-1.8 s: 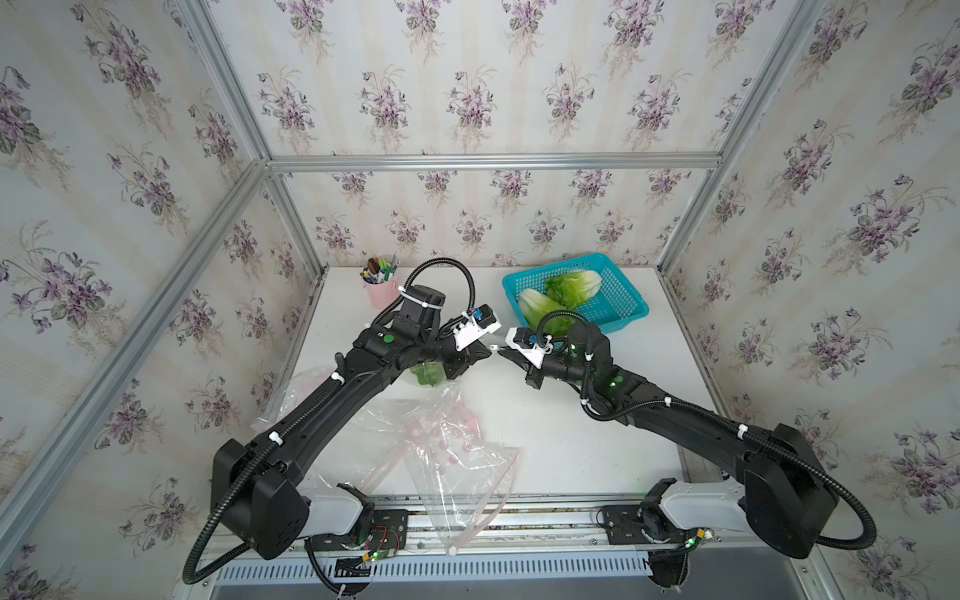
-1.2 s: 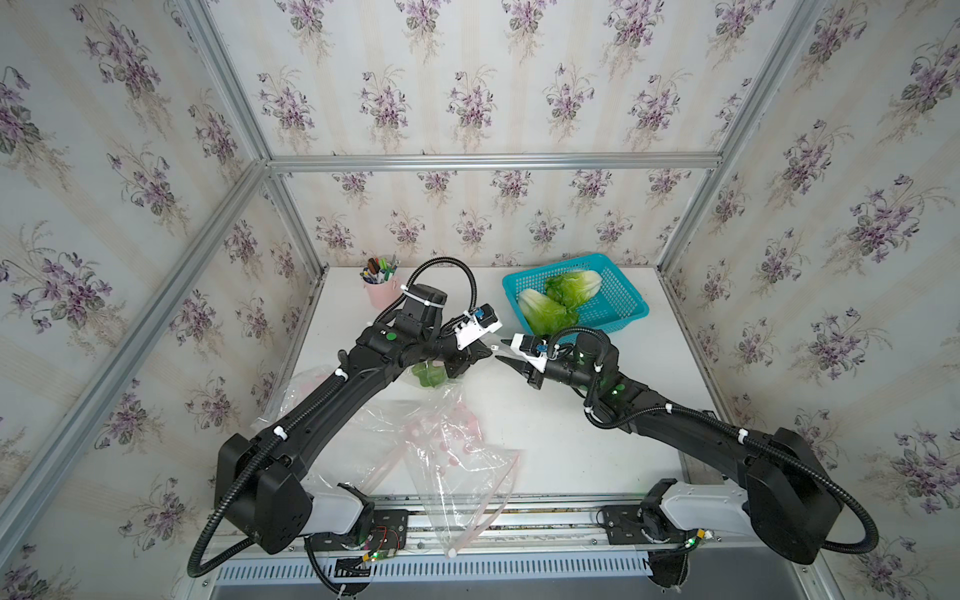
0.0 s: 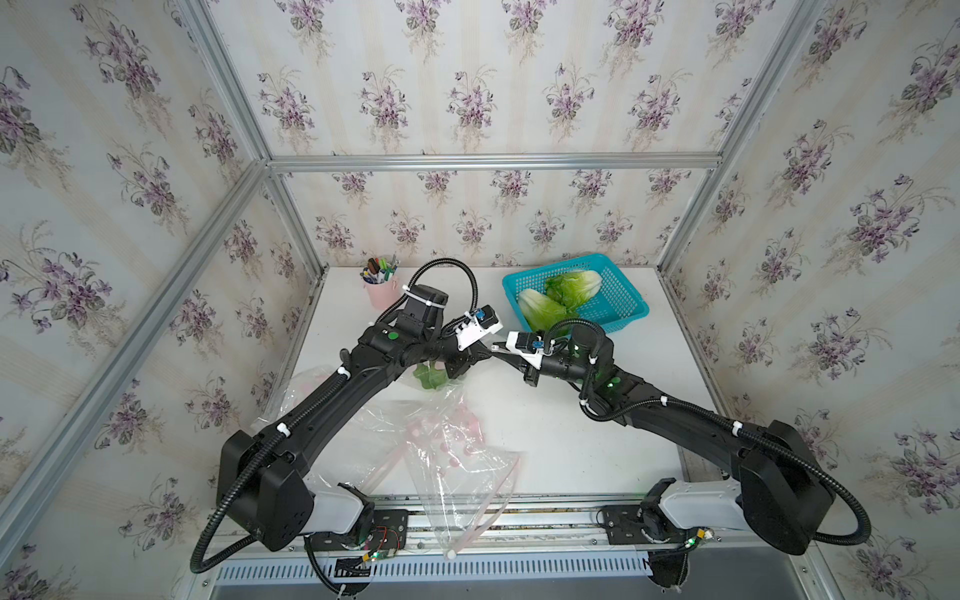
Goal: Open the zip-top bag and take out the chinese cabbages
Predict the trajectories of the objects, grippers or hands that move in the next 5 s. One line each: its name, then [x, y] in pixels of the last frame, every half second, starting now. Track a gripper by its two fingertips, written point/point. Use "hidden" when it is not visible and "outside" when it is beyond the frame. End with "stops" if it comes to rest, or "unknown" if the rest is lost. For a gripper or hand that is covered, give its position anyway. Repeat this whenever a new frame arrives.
robot's left gripper: [491, 354]/[491, 355] [490, 356]/[490, 357] [487, 357]/[487, 359] [487, 347]/[498, 383] [495, 359]/[496, 363] [491, 357]/[492, 358] [487, 351]/[488, 353] [488, 345]/[497, 376] [497, 353]/[499, 361] stops

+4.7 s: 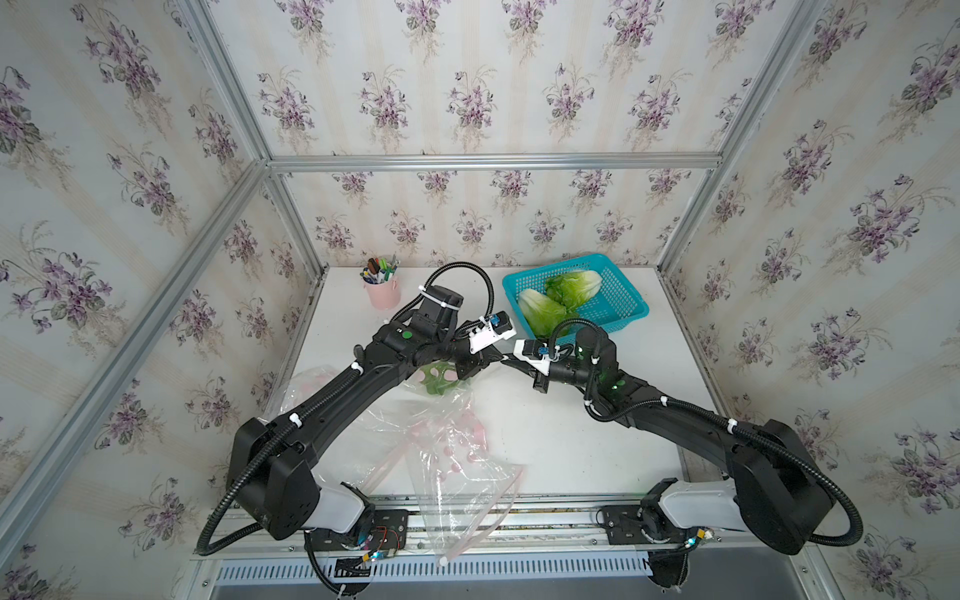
robot's left gripper: [501, 357]/[502, 358] [498, 358]/[498, 359] [478, 348]/[478, 349] [448, 336]/[448, 337] [438, 332]/[438, 333] [440, 334]/[440, 334] [441, 336]/[442, 336] [453, 337]/[453, 338] [474, 364]/[474, 364] [480, 371]/[480, 372] [479, 373]/[479, 373]
robot's right gripper: [502, 359]/[502, 357] [503, 362]/[503, 360] [508, 363]/[509, 361] [516, 359]/[517, 357] [521, 358]/[522, 357] [524, 357]/[524, 356] [527, 352]/[528, 349] [526, 360]/[539, 338] [537, 341]/[544, 338] [533, 373]/[536, 373] [524, 369]/[525, 369]

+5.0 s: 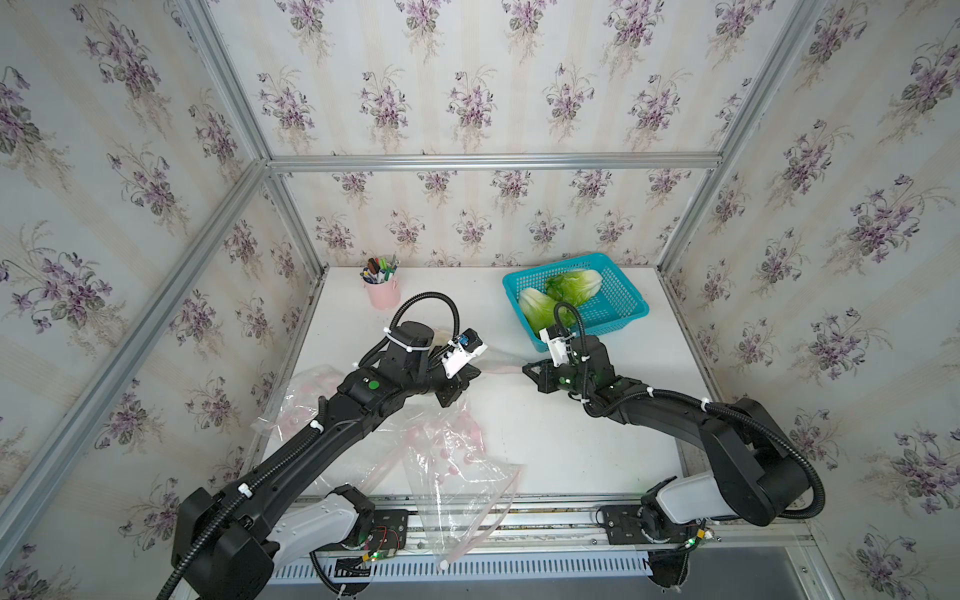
clear zip-top bag with pink dots: [453, 371] [450, 371] [447, 372] [443, 372] [440, 373] [438, 374] [440, 372] [440, 371] [437, 372] [435, 369] [429, 360]
robot's left gripper: [479, 373]/[479, 373] [479, 372]/[479, 373] [478, 372]/[479, 372] [481, 374]/[481, 374] [484, 377]/[484, 377] [487, 365]/[487, 366] [483, 355]/[483, 356] [486, 351]/[486, 352] [486, 360]/[487, 361] [482, 330]/[501, 356] [399, 325]/[428, 314]
robot's right gripper: [524, 369]/[525, 369] [514, 376]/[516, 375] [511, 390]/[514, 389] [489, 376]/[501, 370] [475, 375]/[487, 370] [464, 395]/[471, 388] [473, 390]/[481, 383] [466, 392]/[468, 390] [460, 392]/[461, 391] [455, 393]/[460, 387] [453, 382]/[461, 375]

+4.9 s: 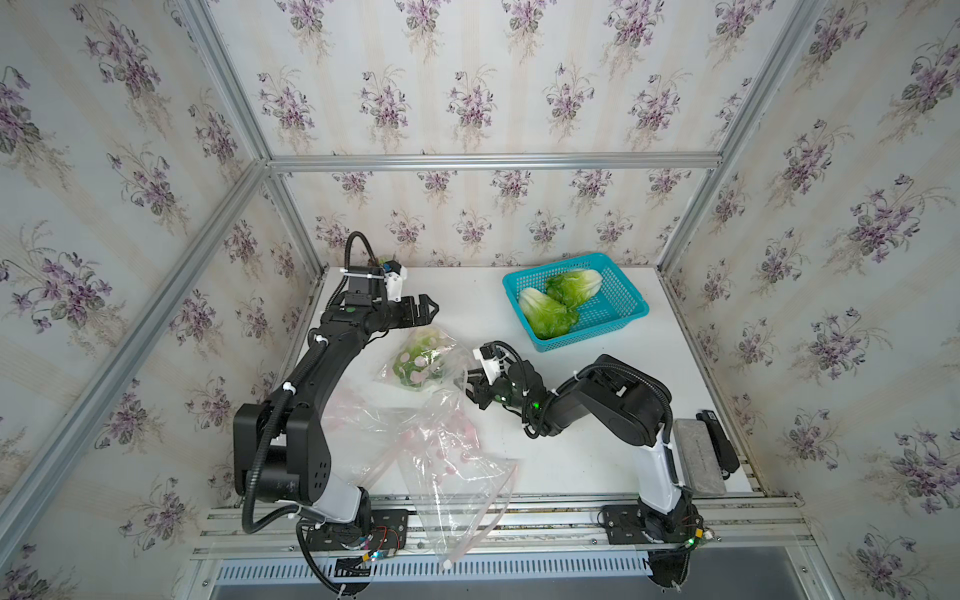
clear zip-top bag with pink dots: [429, 360] [429, 360] [430, 358] [434, 358] [437, 357] [439, 355] [438, 357] [439, 357] [441, 357] [447, 357] [456, 360]
green chinese cabbage: [422, 357] [422, 357] [425, 355] [427, 355] [429, 355] [430, 354] [432, 352] [433, 352] [435, 353] [444, 355] [451, 358]
robot's left gripper: [407, 314]/[437, 309] [409, 351]/[419, 346] [423, 349]/[424, 348] [425, 349]/[426, 348] [426, 349]/[427, 348] [429, 349]/[430, 348] [432, 348]/[432, 348] [432, 348]/[433, 347] [436, 345]/[437, 344] [425, 356]/[448, 344] [444, 349]/[450, 345]
robot's right gripper: [455, 381]/[461, 375] [449, 383]/[460, 371] [441, 379]/[452, 365] [447, 381]/[459, 366] [460, 364]/[468, 355] [454, 358]/[459, 354] [445, 381]/[456, 367] [446, 371]/[465, 354] [442, 355]/[452, 348] [458, 356]/[460, 355] [462, 362]/[463, 361]

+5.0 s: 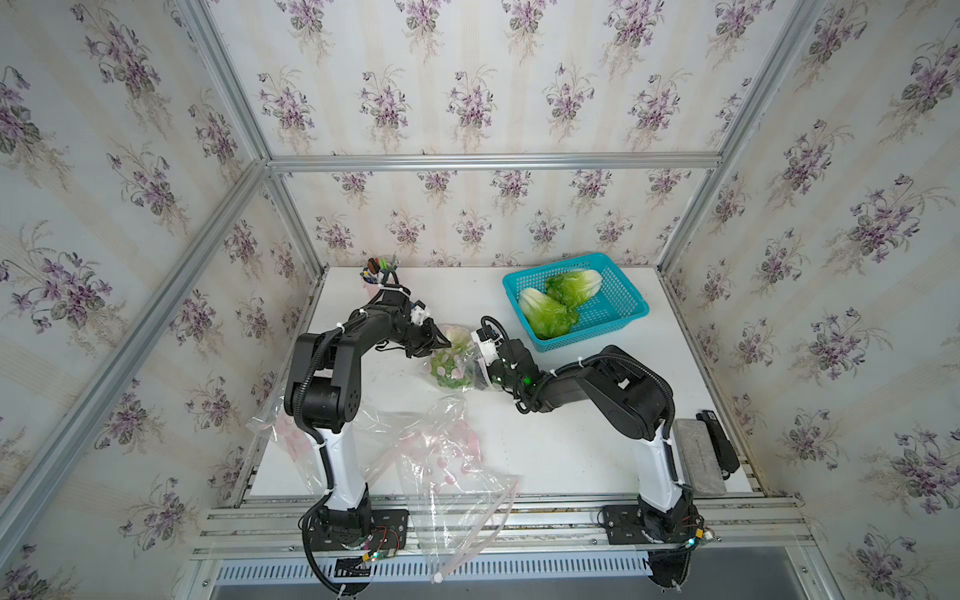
clear zip-top bag with pink dots: [456, 360] [461, 360] [458, 361] [470, 360] [482, 357] [487, 348] [494, 342] [496, 339] [498, 337] [498, 336] [492, 344]
green chinese cabbage: [451, 358] [456, 360] [453, 363] [465, 363] [480, 361] [485, 349] [492, 343] [493, 340] [493, 336] [494, 335] [497, 343]
robot's left gripper: [444, 349]/[450, 345] [440, 348]/[456, 335] [447, 338]/[449, 336] [442, 334]/[442, 334] [439, 332]/[440, 331] [442, 342]/[460, 324] [442, 331]/[458, 312] [445, 349]/[461, 330] [460, 341]/[464, 333] [457, 328]/[457, 328] [435, 340]/[435, 339]
robot's right gripper: [462, 362]/[463, 361] [463, 363]/[464, 362] [462, 366]/[463, 365] [474, 365]/[475, 364] [491, 358]/[492, 357] [492, 350]/[493, 350] [498, 345]/[499, 344] [500, 339]/[502, 339] [500, 338]/[501, 338] [499, 339]/[500, 339] [504, 348]/[505, 347]

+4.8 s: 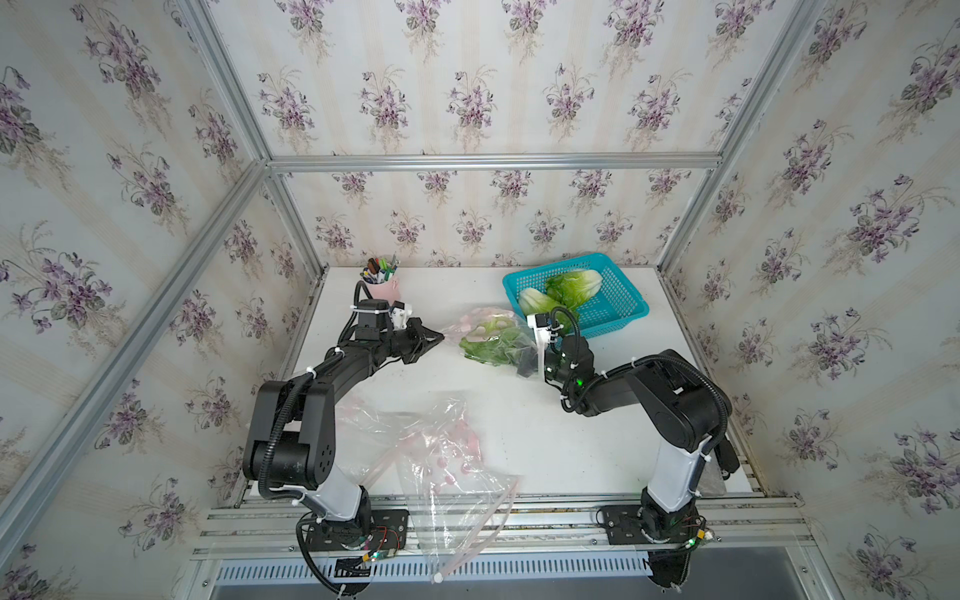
clear zip-top bag with pink dots: [494, 342] [490, 347] [483, 350] [460, 345] [443, 343] [432, 344] stops
green chinese cabbage: [495, 340] [499, 348] [503, 357] [507, 368] [514, 369] [539, 340] [578, 305] [593, 303] stops
robot's left gripper: [441, 337]/[441, 336] [428, 338]/[428, 338] [424, 338]/[424, 338] [401, 326]/[402, 326] [378, 330]/[378, 329] [370, 331]/[371, 330] [354, 322]/[379, 300] [373, 310]/[399, 295] [381, 310]/[406, 295] [383, 312]/[407, 297] [391, 314]/[417, 300]
robot's right gripper: [501, 345]/[502, 345] [508, 348]/[508, 347] [508, 356]/[508, 355] [512, 374]/[513, 373] [519, 373]/[520, 372] [547, 339]/[549, 339] [614, 307]/[617, 307] [614, 293]/[616, 293] [600, 311]/[602, 311] [593, 317]/[611, 316] [576, 313]/[601, 314]

